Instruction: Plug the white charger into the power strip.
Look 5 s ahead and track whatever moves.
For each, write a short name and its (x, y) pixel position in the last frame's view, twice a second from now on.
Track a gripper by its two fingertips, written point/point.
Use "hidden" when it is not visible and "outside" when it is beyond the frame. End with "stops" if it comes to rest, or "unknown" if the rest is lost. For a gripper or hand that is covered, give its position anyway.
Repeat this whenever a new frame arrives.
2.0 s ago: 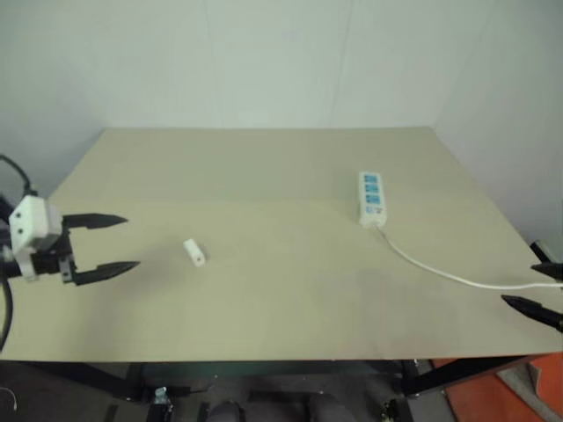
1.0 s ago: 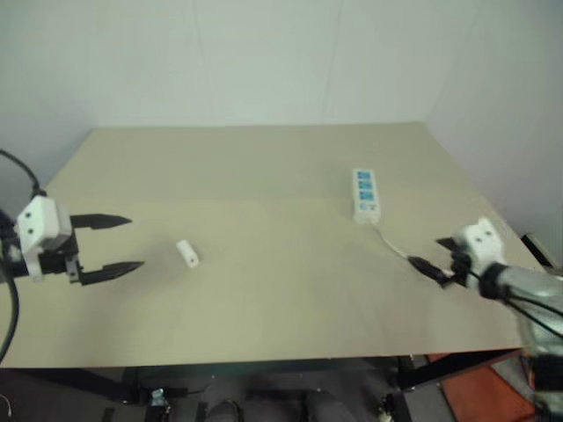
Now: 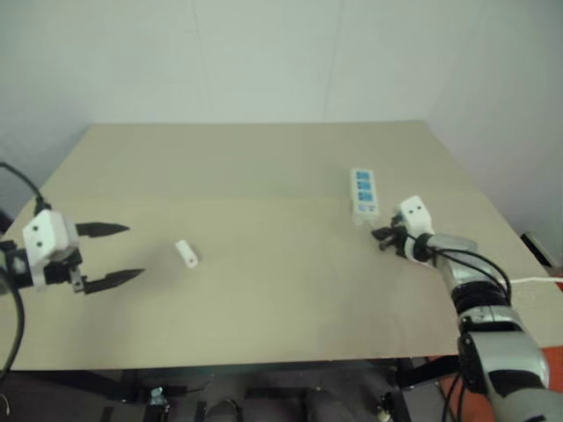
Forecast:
white power strip with blue sockets: (366, 196) (353, 229) (354, 231) (354, 231) (353, 231) (356, 231) (359, 228) (361, 227) (363, 229) stops
left gripper: (130, 229)/(145, 269) (144, 220)/(157, 259) (150, 218)/(161, 258) (155, 215)/(164, 256) (157, 217)/(167, 257) (163, 209)/(164, 253) (202, 231)/(175, 263) (217, 249)/(175, 265) (217, 249)/(175, 262) (217, 252)/(176, 265) (210, 257)/(182, 267)
right gripper: (370, 232)/(376, 229) (373, 271)/(379, 266) (351, 264)/(378, 250) (343, 256)/(375, 249) (343, 251)/(374, 246) (349, 251)/(379, 246) (352, 247)/(383, 243) (355, 247)/(386, 243) (357, 249)/(388, 245) stops

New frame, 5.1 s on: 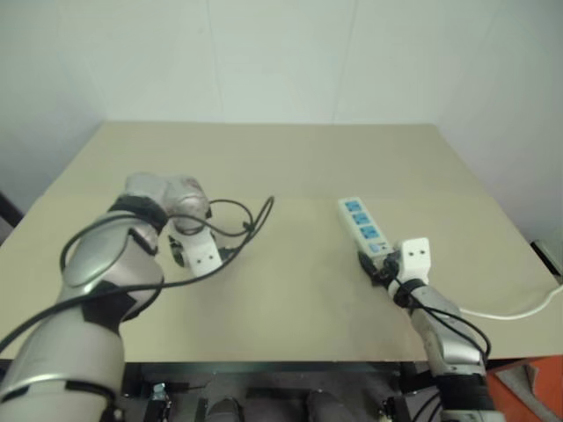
white power strip with blue sockets: (365, 231) (362, 232) (326, 244) (275, 267) (260, 285) stops
white charger: hidden hidden (238, 225) (250, 226) (252, 251) (265, 268) (272, 273) (273, 274) (273, 276) stops
left gripper: (208, 258)/(184, 267) (214, 248)/(204, 255) (244, 220)/(239, 229) (260, 212)/(261, 226) (260, 236)/(261, 249) (275, 253)/(274, 266) (283, 258)/(282, 270) (283, 259)/(283, 272) (282, 263)/(282, 277) (281, 265)/(282, 279) (272, 261)/(271, 291)
right gripper: (358, 251)/(389, 246) (357, 253)/(387, 247) (336, 267)/(358, 248) (304, 287)/(313, 255) (291, 301)/(296, 267) stops

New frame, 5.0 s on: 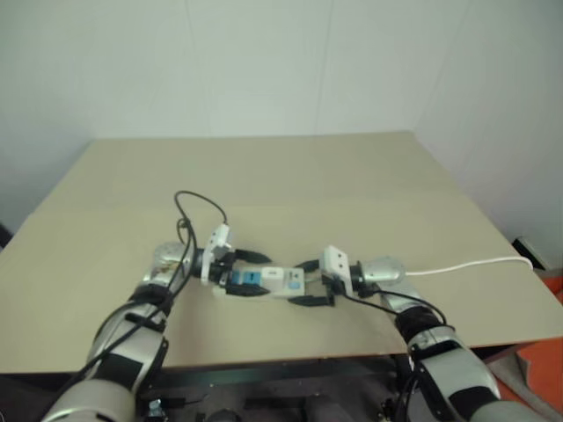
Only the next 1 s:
left gripper: (272, 261)/(271, 291) (230, 244)/(230, 277) (191, 229)/(193, 265)
right gripper: (287, 300)/(293, 267) (318, 295)/(321, 262) (349, 291)/(350, 256)

